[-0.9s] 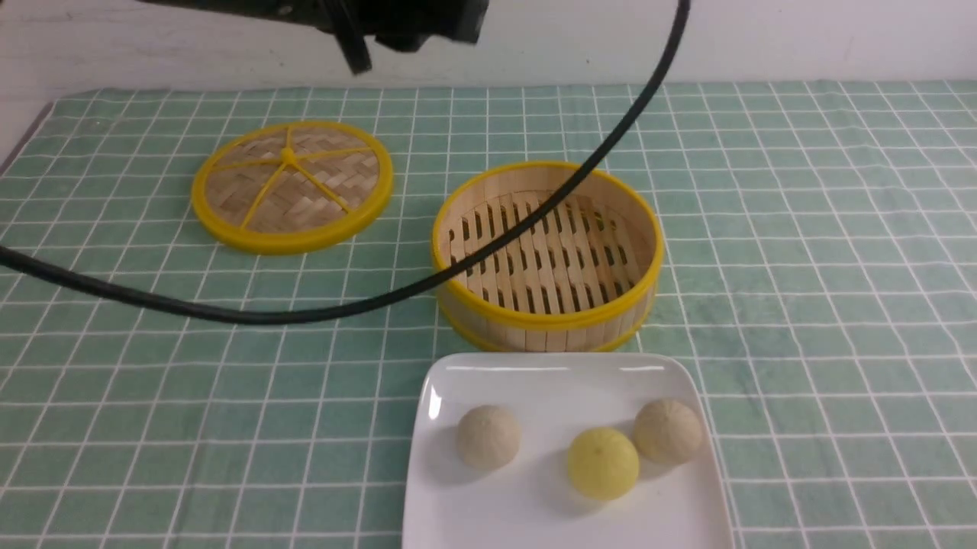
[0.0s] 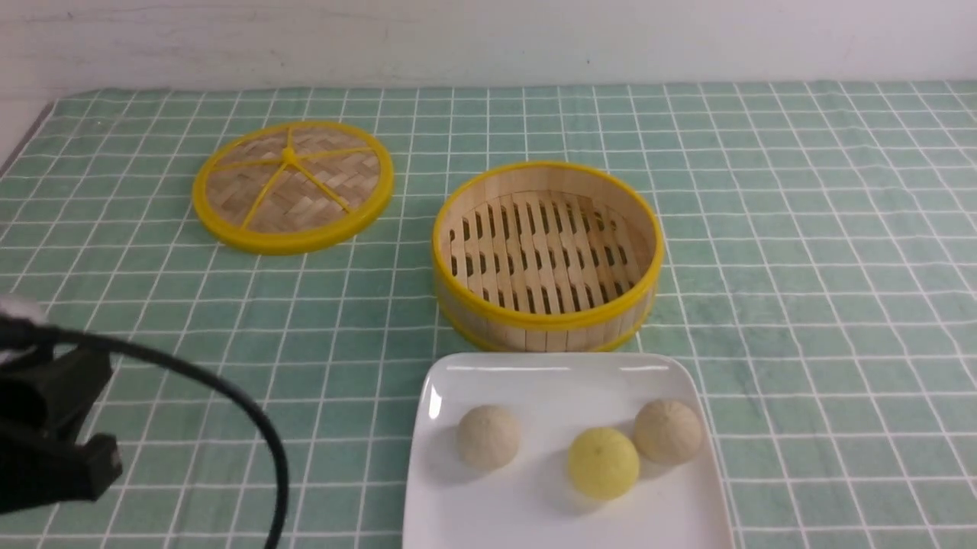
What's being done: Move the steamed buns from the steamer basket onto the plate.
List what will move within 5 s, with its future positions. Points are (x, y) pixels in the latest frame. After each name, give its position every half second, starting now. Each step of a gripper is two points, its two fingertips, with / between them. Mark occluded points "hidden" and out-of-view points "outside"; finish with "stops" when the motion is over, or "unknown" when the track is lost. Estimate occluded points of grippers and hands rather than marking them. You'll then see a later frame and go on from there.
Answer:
robot's left gripper: (52, 350)/(105, 356) outside outside stops

